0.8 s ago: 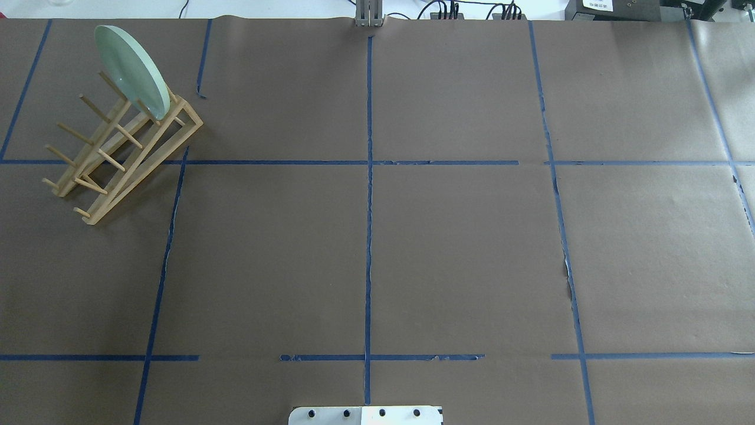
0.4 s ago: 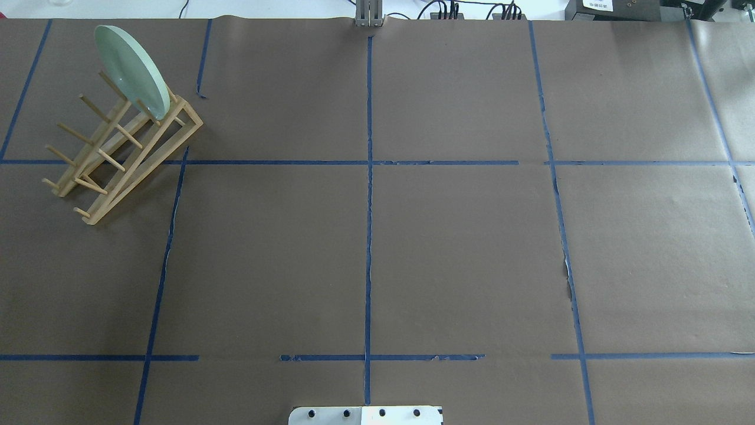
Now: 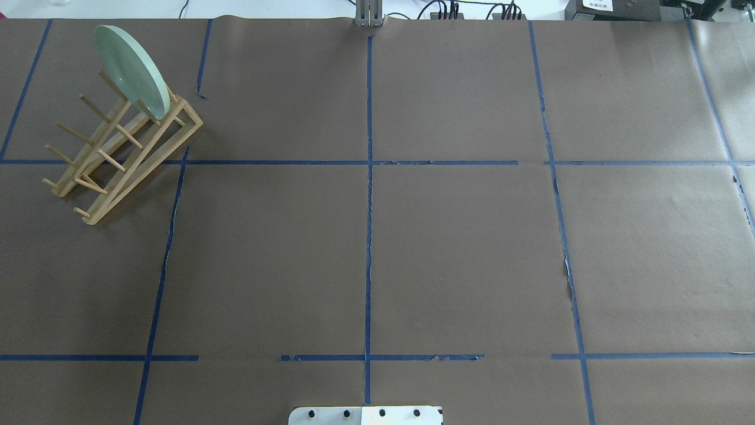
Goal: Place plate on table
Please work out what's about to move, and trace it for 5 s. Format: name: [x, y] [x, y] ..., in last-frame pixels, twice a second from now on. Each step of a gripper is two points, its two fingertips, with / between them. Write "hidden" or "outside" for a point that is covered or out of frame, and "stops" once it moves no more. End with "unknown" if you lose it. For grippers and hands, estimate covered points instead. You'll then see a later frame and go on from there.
pale green plate: [132, 72] [132, 72] [132, 72] [132, 72] [132, 72] [132, 71] [130, 61] [173, 75] [216, 90] [246, 123] [250, 191]
robot's left gripper: outside outside outside [48, 50]/[68, 7] [102, 40]/outside [114, 31]/outside [120, 12]/[121, 11] outside outside [285, 85]/[286, 84] [296, 170]/[297, 170]

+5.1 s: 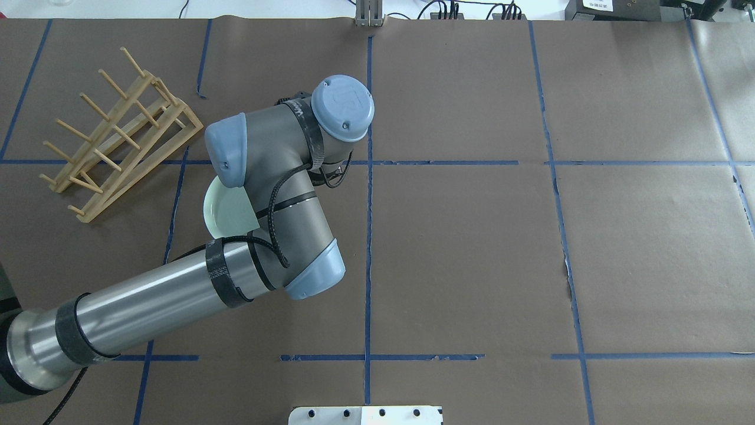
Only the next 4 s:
pale green plate: [251, 209] [255, 224] [258, 237] stops
robot's left gripper: [297, 189]/[298, 189] [300, 222]/[302, 221] [281, 215]/[316, 213] [201, 135]/[251, 141] outside/[44, 102] outside outside outside outside

